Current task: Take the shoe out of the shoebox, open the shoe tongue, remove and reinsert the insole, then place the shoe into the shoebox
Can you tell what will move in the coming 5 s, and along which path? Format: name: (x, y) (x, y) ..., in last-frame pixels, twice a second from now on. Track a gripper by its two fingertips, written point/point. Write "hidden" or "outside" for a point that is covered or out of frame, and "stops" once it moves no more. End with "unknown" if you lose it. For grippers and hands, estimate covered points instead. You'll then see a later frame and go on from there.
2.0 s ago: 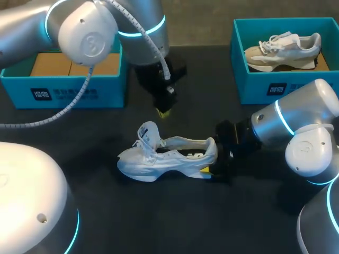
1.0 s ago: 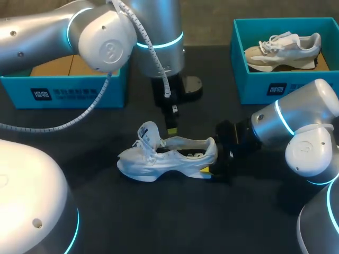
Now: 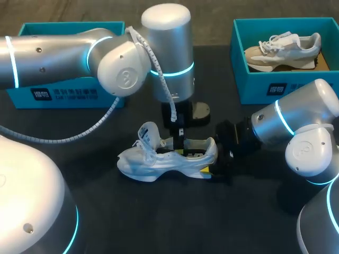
blue and black insole: (169, 159) (169, 159) (169, 159) (169, 159) (169, 159) (169, 159) (169, 159) (169, 159) (169, 157) (170, 154) (170, 151)
robot's left gripper: (179, 153)/(179, 153) (182, 159)/(182, 159) (183, 159)/(182, 163) (182, 160)/(181, 166) (183, 161)/(182, 168) (182, 164)/(182, 165) (181, 163)/(181, 164) (181, 160)/(180, 160) (181, 153)/(181, 154) (177, 148)/(177, 149) (176, 143)/(176, 144)

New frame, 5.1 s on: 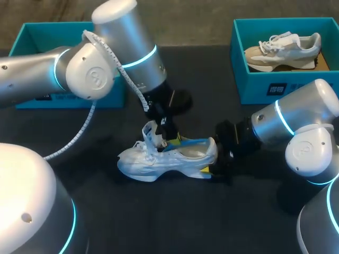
blue and black insole: (171, 151) (173, 150) (176, 150) (176, 150) (176, 150) (176, 150) (176, 150) (176, 150) (179, 146) (184, 135) (190, 125)
robot's left gripper: (177, 143)/(177, 144) (182, 142)/(182, 143) (188, 141)/(187, 146) (190, 134)/(188, 152) (185, 139)/(185, 154) (187, 143)/(188, 156) (190, 141)/(191, 154) (193, 144)/(193, 150) (194, 143)/(194, 144) (201, 129)/(201, 130) (210, 120)/(210, 121)

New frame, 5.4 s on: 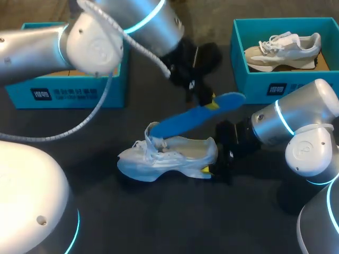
blue and black insole: (195, 116) (200, 110) (205, 103) (210, 97) (216, 92) (220, 87) (222, 84) (226, 77) (225, 86) (222, 89) (222, 89)
robot's left gripper: (215, 107)/(215, 108) (216, 94)/(216, 95) (218, 93)/(218, 94) (224, 79)/(224, 80) (226, 71)/(226, 71) (230, 64)/(229, 64) (229, 65)/(229, 65) (231, 45)/(231, 45) (229, 54)/(229, 54) (222, 58)/(222, 57) (222, 58)/(222, 58)

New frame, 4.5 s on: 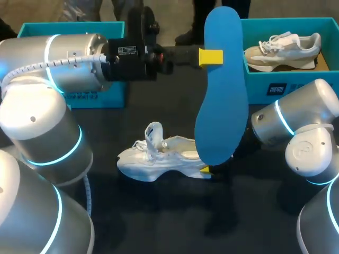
robot's right gripper: (202, 171)/(201, 152) (202, 171)/(201, 152) (202, 171)/(201, 152) (202, 173)/(201, 150) (211, 163)/(209, 142) (214, 161)/(213, 139) (216, 160)/(215, 138) (216, 160)/(215, 138) (221, 150)/(218, 127) (216, 147)/(211, 124) (205, 149)/(200, 125)

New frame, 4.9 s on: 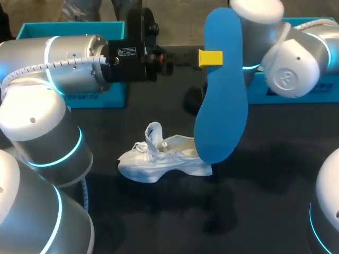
white sneaker: (166, 156) (166, 156) (166, 156) (166, 156) (166, 156) (166, 156) (166, 157) (169, 151) (174, 141) (179, 133) (182, 133)
robot's right gripper: (207, 148)/(202, 125) (202, 149)/(198, 126) (203, 149)/(199, 126) (202, 146)/(198, 122) (193, 148)/(190, 125) (186, 152)/(185, 131) (183, 149)/(183, 144) (186, 145)/(186, 144) (194, 142)/(194, 141) (195, 138)/(195, 138) (192, 144)/(193, 144)

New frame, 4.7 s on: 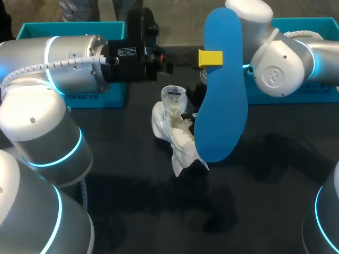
white sneaker: (181, 131) (183, 135) (186, 140) stops
robot's right gripper: (194, 140)/(195, 140) (193, 148)/(194, 147) (196, 150)/(197, 150) (199, 152)/(200, 152) (189, 149)/(204, 150) (184, 140)/(211, 139) (184, 140)/(212, 139) (185, 121)/(210, 123) (198, 97)/(218, 104) (217, 81)/(229, 96) (227, 67)/(231, 87)

